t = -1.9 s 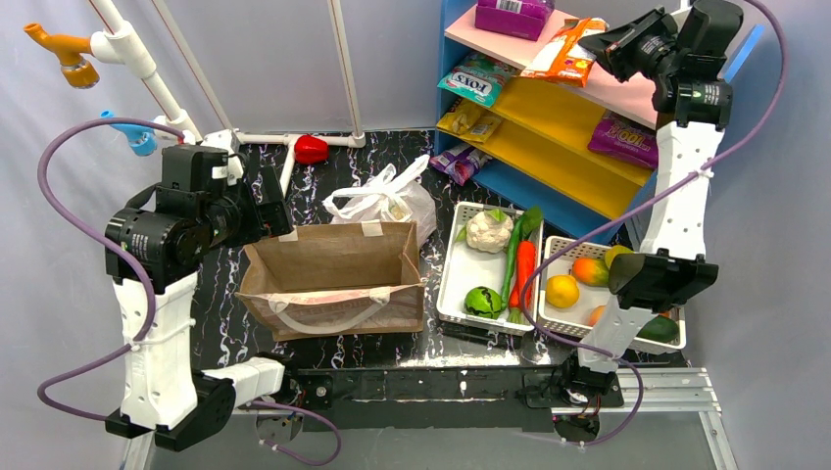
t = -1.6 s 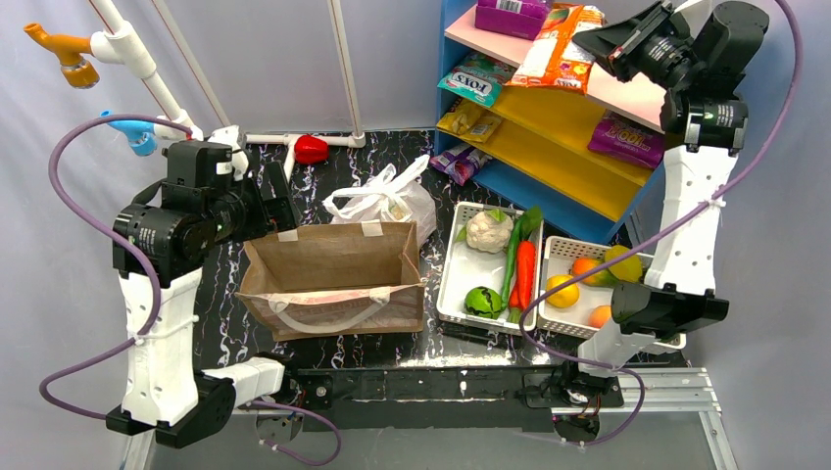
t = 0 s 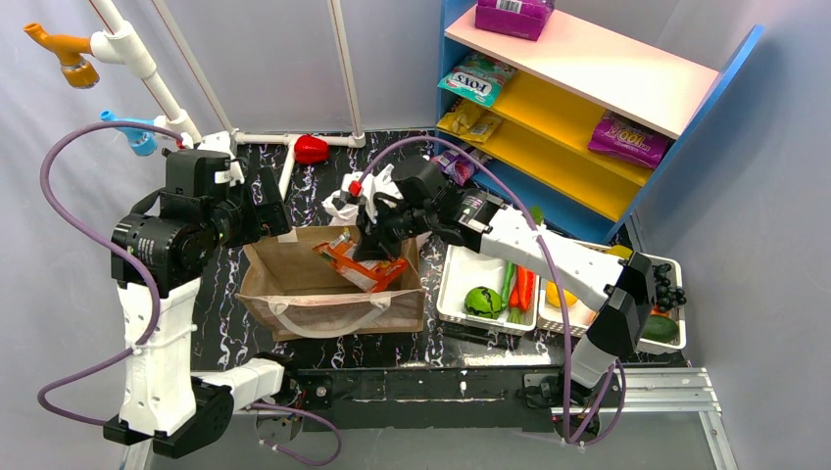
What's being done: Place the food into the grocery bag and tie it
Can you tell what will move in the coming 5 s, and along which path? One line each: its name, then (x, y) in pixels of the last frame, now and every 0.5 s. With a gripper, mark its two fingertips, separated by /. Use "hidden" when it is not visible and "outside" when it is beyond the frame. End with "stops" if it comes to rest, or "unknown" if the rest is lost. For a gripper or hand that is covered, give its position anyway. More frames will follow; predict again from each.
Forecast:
orange snack packet: (361, 261) (390, 275) (383, 294) stops
brown burlap tote bag: (334, 282) (350, 283) stops
robot's left gripper: (236, 228)/(285, 218) (237, 228)/(285, 218) (240, 226)/(288, 216) (247, 222)/(294, 213) (251, 230)/(297, 222) (259, 238)/(304, 229) (261, 243)/(305, 233) (266, 242)/(310, 232) stops
robot's right gripper: (352, 258)/(352, 258) (383, 275)/(386, 265) (383, 273)/(392, 245) (366, 206)/(393, 170) (411, 93)/(449, 71) (465, 30)/(510, 14) (500, 4)/outside (511, 7)/outside (511, 15)/(537, 8) (519, 10)/(519, 10) (507, 19)/(507, 19)

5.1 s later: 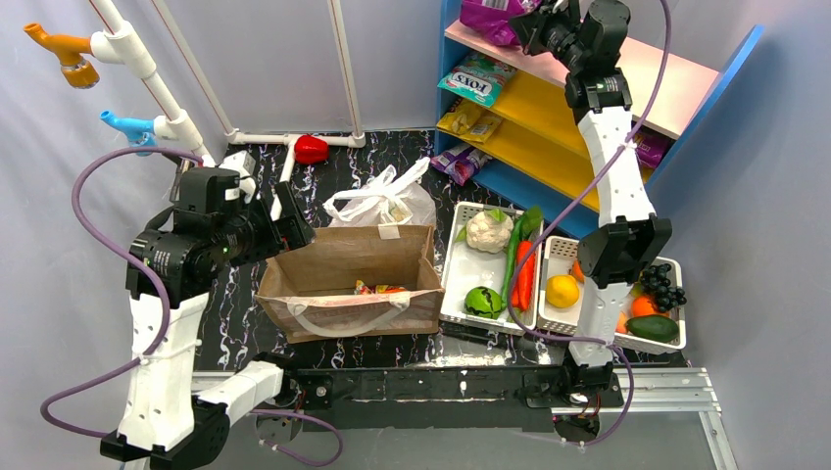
purple snack packet with barcode: (497, 17) (475, 33) (453, 57) (407, 143) (377, 226) (354, 260) (347, 275) (340, 290) stops
robot's left gripper: (270, 245)/(312, 233) (275, 245)/(316, 233) (281, 239)/(321, 227) (284, 229)/(325, 217) (276, 227)/(318, 215) (257, 233)/(300, 223) (256, 234)/(300, 224) (255, 236)/(299, 225) (256, 234)/(300, 223) (261, 230)/(304, 220) (266, 236)/(308, 226)
robot's right gripper: (511, 17)/(511, 17) (493, 32)/(493, 32) (468, 53)/(468, 53) (423, 152)/(423, 152) (393, 227)/(393, 227) (361, 248)/(361, 248) (346, 258)/(346, 258) (319, 256)/(337, 240) (316, 230)/(337, 207) (391, 130)/(421, 121) (445, 105)/(476, 106)

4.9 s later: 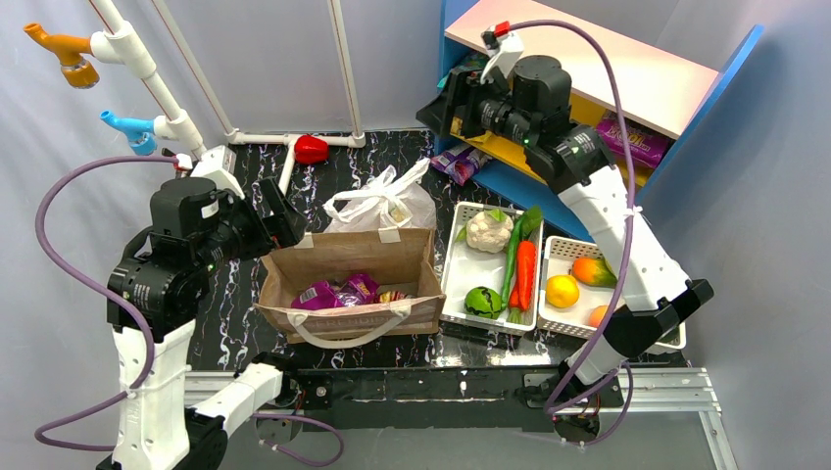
knotted white plastic bag: (384, 209) (384, 209) (384, 209) (384, 209) (384, 209) (384, 209) (384, 209) (385, 210) (383, 202) (368, 192) (357, 192)
robot's left gripper: (262, 230)/(305, 220) (276, 242)/(317, 232) (312, 211)/(348, 204) (355, 175)/(391, 181) (363, 170)/(398, 180) (370, 180)/(404, 194) (373, 191)/(401, 205) (390, 201)/(391, 202) (379, 174)/(380, 174) (342, 178)/(343, 179) (317, 179)/(318, 179)
robot's right gripper: (419, 111)/(450, 107) (455, 118)/(486, 119) (454, 171)/(480, 172) (459, 206)/(484, 204) (431, 263)/(455, 249) (430, 263)/(435, 261) (440, 264)/(440, 264) (441, 264)/(441, 264) (441, 264)/(441, 264) (437, 258)/(437, 258) (434, 255)/(434, 255)

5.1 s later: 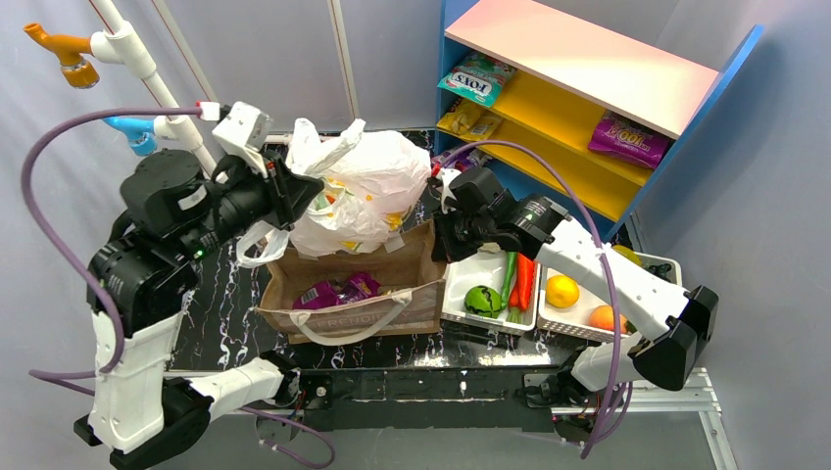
knotted white plastic bag: (355, 192) (355, 198) (348, 217) (347, 235) (353, 253) (360, 263) (362, 271) (359, 280) stops
robot's left gripper: (319, 181)/(320, 181) (315, 192)/(316, 193) (300, 196)/(302, 197) (315, 217)/(316, 217) (334, 241)/(335, 242) (361, 251)/(362, 252) (375, 268)/(376, 269) (375, 286)/(376, 286) (351, 265)/(375, 276) (312, 225)/(351, 244) (305, 216)/(343, 234)

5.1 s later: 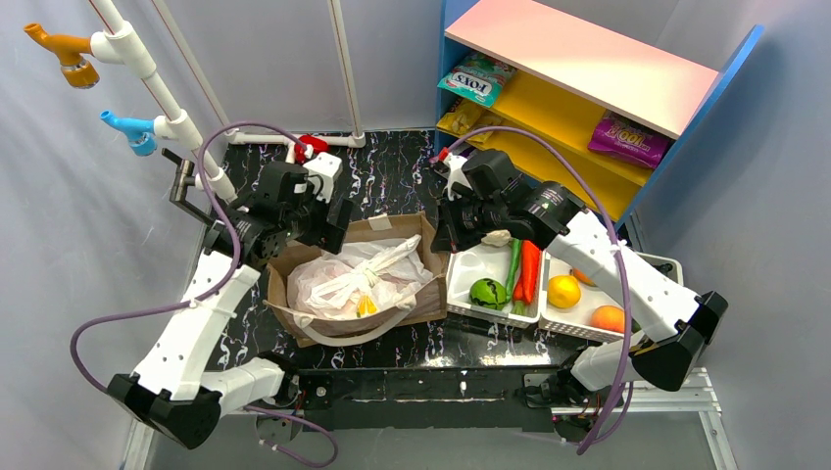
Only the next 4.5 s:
knotted white plastic bag: (358, 279) (357, 282) (354, 286) (359, 277) (393, 241) (385, 239) (374, 236) stops
brown burlap tote bag: (358, 279) (353, 281) (344, 282) (346, 275) (382, 251) (378, 248) (365, 248) stops
round green cabbage: (488, 293) (484, 286) (477, 276) stops
robot's left gripper: (305, 216)/(343, 233) (329, 244)/(330, 245) (318, 273)/(318, 273) (334, 271)/(334, 271) (348, 232)/(348, 232) (335, 228)/(335, 228) (317, 237)/(321, 234) (309, 246)/(322, 236) (291, 244)/(319, 225) (264, 223)/(304, 208)
robot's right gripper: (433, 247)/(433, 247) (429, 245)/(429, 245) (394, 215)/(394, 215) (374, 183)/(374, 183) (384, 138)/(402, 137) (448, 202)/(469, 199) (483, 281)/(496, 279) (506, 303)/(520, 304) (512, 269)/(531, 270) (498, 220)/(522, 218)

